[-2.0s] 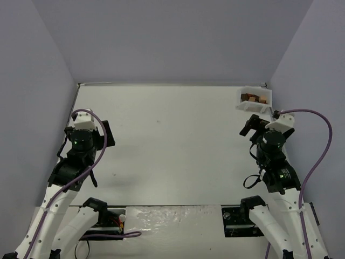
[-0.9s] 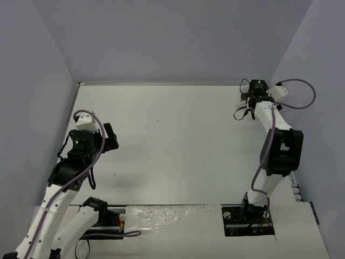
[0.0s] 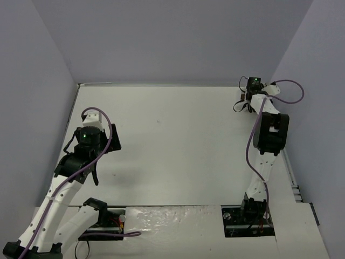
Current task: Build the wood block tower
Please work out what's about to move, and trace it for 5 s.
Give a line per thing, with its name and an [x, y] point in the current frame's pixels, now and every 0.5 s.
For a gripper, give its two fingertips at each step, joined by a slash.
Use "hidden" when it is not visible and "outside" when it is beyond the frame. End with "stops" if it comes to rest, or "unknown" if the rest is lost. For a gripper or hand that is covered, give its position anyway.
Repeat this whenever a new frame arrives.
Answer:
white plastic bin: [254, 99] [247, 106] [218, 123] [198, 133] [196, 138] [197, 139] [198, 138] [195, 138] [195, 137] [201, 136] [205, 134]
dark brown arch block: [245, 98] [242, 108] [215, 129] hidden hidden hidden hidden hidden hidden hidden [190, 166]
light wooden cube: hidden [245, 107] [217, 126] hidden hidden hidden hidden hidden hidden hidden [179, 167]
left gripper: [120, 148]/[106, 152] [120, 149]/[106, 153] [122, 146]/[108, 150] [128, 150]/[114, 154] [127, 155]/[113, 160] [123, 157]/[109, 163] stops
right gripper: [253, 101]/[257, 104] [252, 104]/[255, 107] [224, 118]/[227, 119] [203, 124]/[205, 126] [196, 133]/[195, 136] [198, 135]/[197, 137] [198, 134]/[197, 137] [195, 133]/[194, 136] [195, 132]/[194, 135] [201, 131]/[199, 133] [205, 129]/[204, 132]

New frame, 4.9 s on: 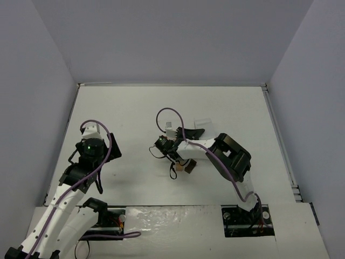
white plastic bin: [205, 134] [205, 132] [223, 112] [253, 97] [246, 95] stops
dark brown arch block: [190, 166] [190, 166] [190, 166] [190, 166] [190, 166] [190, 166] [190, 166] [190, 166] [190, 166] [191, 166] [188, 159]
left gripper: [121, 156]/[107, 162] [121, 156]/[107, 162] [121, 156]/[107, 162] [123, 156]/[109, 162] [125, 155]/[110, 160] [127, 152]/[112, 157] [131, 149]/[117, 154] [132, 150]/[118, 155] [131, 154]/[117, 157] [131, 155]/[118, 159] [136, 152]/[123, 155]
right gripper: [205, 129]/[204, 132] [205, 127]/[204, 129] [225, 109]/[224, 112] [257, 94]/[259, 96] [251, 94]/[254, 96] [243, 91]/[254, 99] [217, 110]/[229, 114] [189, 142]/[201, 145] [184, 157]/[195, 163] [187, 162]/[194, 167] [185, 155]/[190, 159]

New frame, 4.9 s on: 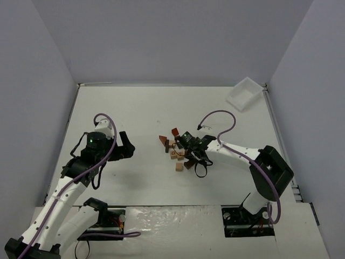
dark brown arch block: [190, 163] [177, 143] [164, 122] [160, 118] [158, 118] [158, 118] [152, 124] hidden hidden [122, 146] [122, 146]
left gripper: [133, 155]/[120, 159] [146, 139]/[137, 142] [159, 123]/[155, 126] [158, 116]/[156, 118] [157, 113]/[156, 115] [158, 113]/[157, 116] [153, 121]/[152, 123] [139, 131]/[137, 134] [125, 140]/[122, 142] [123, 147]/[119, 144] [124, 149]/[118, 144]
right gripper: [188, 159]/[194, 163] [174, 136]/[178, 141] [160, 113]/[163, 118] [156, 104]/[155, 110] [153, 102]/[151, 108] [153, 100]/[150, 108] [164, 99]/[167, 104] [184, 111]/[194, 114] [200, 131]/[215, 133] [203, 139]/[217, 141] [202, 140]/[216, 141]

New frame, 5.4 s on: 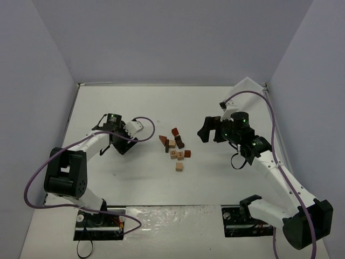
dark brown arch block: [180, 142] [180, 142] [180, 142] [180, 142] [174, 131] [161, 109] [155, 107] [157, 108] [160, 109] [161, 108] [160, 111]
left gripper: [125, 153]/[115, 145] [129, 138]/[117, 134] [134, 135]/[120, 137] [135, 138]/[121, 140] [141, 133]/[128, 137] [148, 111]/[144, 120] [144, 96]/[152, 110] [150, 100]/[155, 111] [156, 103]/[157, 111] [159, 101]/[159, 111] [158, 104]/[160, 116]
right gripper: [202, 140]/[216, 141] [190, 144]/[203, 144] [178, 147]/[189, 145] [177, 146]/[186, 144] [173, 135]/[179, 133] [162, 117]/[166, 114] [158, 116]/[161, 111] [159, 118]/[162, 112] [161, 119]/[164, 113] stops

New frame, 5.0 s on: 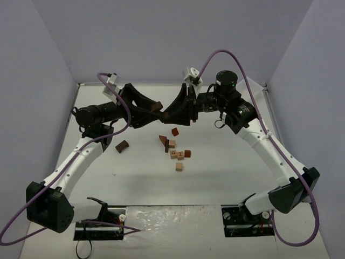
dark brown arch block: [160, 111] [156, 110] [145, 109] [135, 120] [134, 131] [134, 137] [134, 138] [132, 138] stops
left gripper: [158, 104]/[160, 116] [154, 104]/[156, 113] [145, 105]/[145, 111] [138, 119]/[133, 119] [138, 131]/[133, 128] [138, 137]/[133, 133] [137, 138]/[132, 134] [136, 138]/[130, 134] stops
right gripper: [161, 120]/[164, 114] [168, 121]/[171, 111] [183, 124]/[191, 117] [196, 129]/[209, 135] [198, 132]/[211, 138] [198, 134]/[211, 140] [198, 135]/[211, 141] stops

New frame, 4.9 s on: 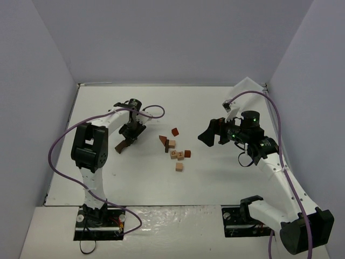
light wooden cube: [179, 167] [179, 167] [179, 167] [179, 167] [179, 167] [179, 167] [179, 167] [179, 167] [176, 165] [167, 157] [154, 151]
left gripper: [134, 140]/[128, 135] [134, 140]/[128, 135] [134, 140]/[127, 135] [136, 138]/[125, 132] [155, 132]/[140, 127] [182, 157]/[167, 154] [186, 165]/[172, 162] [185, 166]/[173, 164] [180, 164]/[172, 162] [172, 156]/[164, 154] [158, 151]/[150, 148]
right gripper: [198, 137]/[211, 143] [198, 138]/[211, 144] [198, 138]/[211, 144] [198, 138]/[211, 143] [204, 135]/[217, 141] [222, 138]/[235, 141] stops

